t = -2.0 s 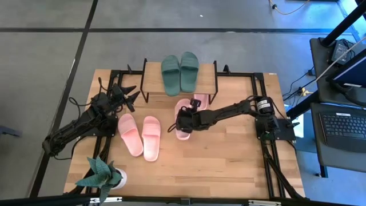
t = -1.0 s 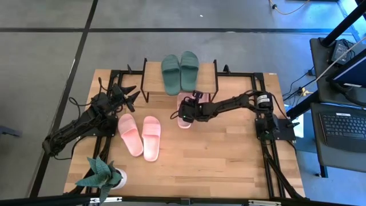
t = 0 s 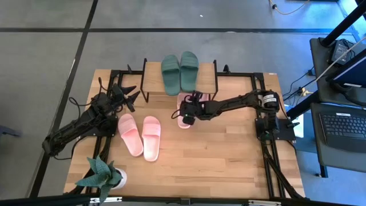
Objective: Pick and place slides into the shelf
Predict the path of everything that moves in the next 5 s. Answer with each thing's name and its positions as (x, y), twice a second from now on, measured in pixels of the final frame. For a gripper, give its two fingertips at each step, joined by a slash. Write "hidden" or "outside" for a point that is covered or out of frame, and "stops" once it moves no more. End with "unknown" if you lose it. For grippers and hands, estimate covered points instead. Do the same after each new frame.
pink slide: (185, 109) (185, 109) (185, 109) (185, 105) (185, 100) (185, 95) stops
robot's left gripper: (136, 87)/(140, 91) (136, 87)/(140, 91) (136, 87)/(140, 91) (136, 87)/(140, 91) (136, 87)/(140, 91) (136, 87)/(140, 91) (136, 87)/(140, 91) (137, 87)/(140, 92) (142, 100)/(142, 107) (139, 103)/(138, 110) (146, 114)/(146, 119)
robot's right gripper: (186, 107)/(188, 100) (185, 124)/(186, 116) (186, 140)/(185, 133) (184, 140)/(183, 133) (183, 133)/(183, 126) (183, 120)/(184, 113) (182, 119)/(183, 112) (178, 125)/(178, 117) (180, 131)/(179, 123) (185, 127)/(185, 119) (185, 123)/(186, 115)

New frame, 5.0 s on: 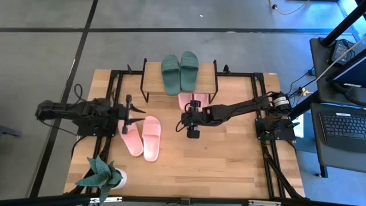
pink slide: (151, 138) (151, 138) (151, 138) (151, 138) (151, 138) (151, 138) (151, 138) (151, 138) (156, 133) (163, 127) (170, 120)
robot's left gripper: (146, 114)/(146, 119) (150, 115)/(149, 120) (150, 115)/(149, 123) (154, 121)/(153, 130) (154, 130)/(153, 138) (154, 133)/(152, 140) (153, 129)/(152, 136) (153, 126)/(152, 133) (154, 127)/(154, 127) (166, 115)/(166, 115) (170, 110)/(170, 110)
robot's right gripper: (185, 123)/(186, 115) (191, 115)/(192, 107) (198, 111)/(200, 103) (197, 115)/(199, 107) (198, 114)/(199, 106) (198, 115)/(199, 107) (198, 115)/(200, 107) (198, 115)/(200, 107) stops

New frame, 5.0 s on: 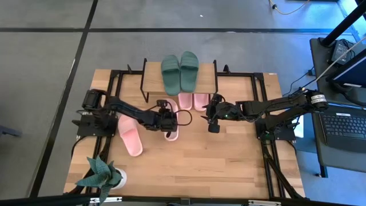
robot's left gripper: (170, 110)/(170, 110) (170, 107)/(170, 108) (170, 106)/(170, 109) (170, 105)/(171, 110) (173, 109)/(174, 114) (172, 110)/(172, 116) (172, 112)/(172, 118) (169, 115)/(170, 122) (163, 130)/(161, 136) (167, 146)/(164, 152) (175, 149)/(174, 155)
robot's right gripper: (201, 116)/(202, 108) (201, 116)/(202, 108) (201, 116)/(202, 108) (201, 116)/(202, 108) (201, 116)/(202, 108) (202, 116)/(203, 108) (202, 116)/(203, 108) (202, 117)/(203, 109) (197, 126)/(197, 118) (196, 122)/(197, 114) (197, 122)/(198, 114)

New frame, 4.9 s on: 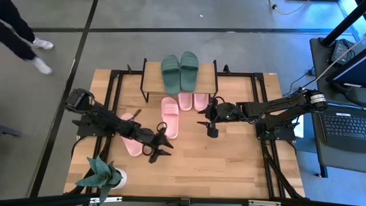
pink slide: (170, 117) (170, 117) (170, 113) (170, 104) (169, 94) stops
robot's left gripper: (174, 149)/(172, 155) (174, 142)/(174, 148) (173, 135)/(173, 141) (173, 124)/(174, 130) (173, 113)/(174, 119) (174, 116)/(175, 121) (166, 123)/(165, 130) (144, 118)/(145, 124) (135, 122)/(137, 128) (126, 129)/(129, 135) (128, 131)/(131, 137)
robot's right gripper: (197, 122)/(197, 114) (199, 123)/(199, 115) (199, 123)/(199, 115) (199, 123)/(199, 115) (199, 123)/(199, 115) (199, 123)/(199, 115) (199, 123)/(200, 115) (199, 121)/(200, 112) (198, 118)/(199, 110) (198, 115)/(199, 107) (198, 115)/(199, 107)

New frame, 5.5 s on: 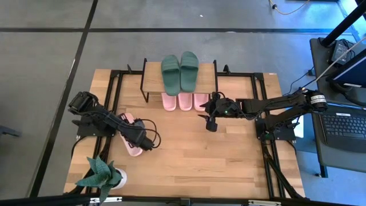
pink slide: (130, 134) (130, 134) (139, 132) (149, 129) (157, 124) (155, 120) (154, 119) (154, 116) (154, 113) stops
robot's left gripper: (124, 125)/(126, 131) (124, 125)/(127, 130) (126, 125)/(127, 128) (137, 122)/(137, 122) (157, 114)/(157, 114) (155, 111)/(155, 111) (151, 113)/(151, 113) (154, 113)/(154, 113) (154, 106)/(154, 106) (156, 101)/(156, 102) (157, 103)/(157, 105)

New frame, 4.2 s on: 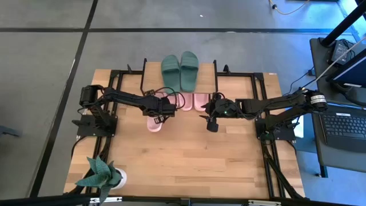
pink slide: (154, 112) (155, 112) (156, 112) (157, 113) (157, 114) (157, 114) (157, 114) (157, 114) (157, 112) (157, 107) (155, 101)
robot's left gripper: (157, 103)/(157, 104) (156, 101)/(157, 103) (156, 103)/(157, 106) (156, 105)/(157, 111) (155, 107)/(157, 113) (155, 109)/(156, 115) (167, 130)/(167, 137) (170, 139)/(170, 145) (167, 134)/(168, 139) (161, 129)/(162, 135) (162, 122)/(162, 127)

